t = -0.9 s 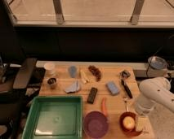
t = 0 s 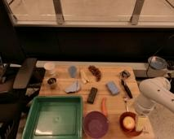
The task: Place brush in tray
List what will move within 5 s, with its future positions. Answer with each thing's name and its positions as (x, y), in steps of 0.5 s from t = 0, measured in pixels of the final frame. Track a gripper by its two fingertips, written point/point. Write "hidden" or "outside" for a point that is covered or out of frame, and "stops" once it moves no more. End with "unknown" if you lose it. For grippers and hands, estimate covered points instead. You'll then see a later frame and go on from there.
robot's right gripper: (137, 129)/(131, 108) (137, 129)/(131, 108) (138, 129)/(131, 108) (132, 119)/(128, 98) (123, 100)/(128, 84) (122, 98)/(129, 82) (125, 88)/(135, 76) (125, 87)/(137, 77) (123, 87)/(134, 78) (122, 90)/(131, 83) (125, 89)/(127, 86)

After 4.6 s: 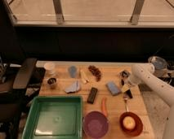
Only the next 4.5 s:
black-handled dish brush: (126, 84) (124, 81) (122, 77) (114, 76) (96, 81) (84, 87) (80, 89) (71, 97) (63, 109) (64, 117)
robot's right gripper: (122, 91)/(130, 84) (125, 88)/(127, 86) (126, 82)/(127, 82) (118, 79)/(119, 78) (102, 83)/(103, 82) (87, 91)/(87, 90) (87, 91)/(87, 90) (79, 97)/(79, 96) (73, 110)/(72, 108) (74, 124)/(69, 110)

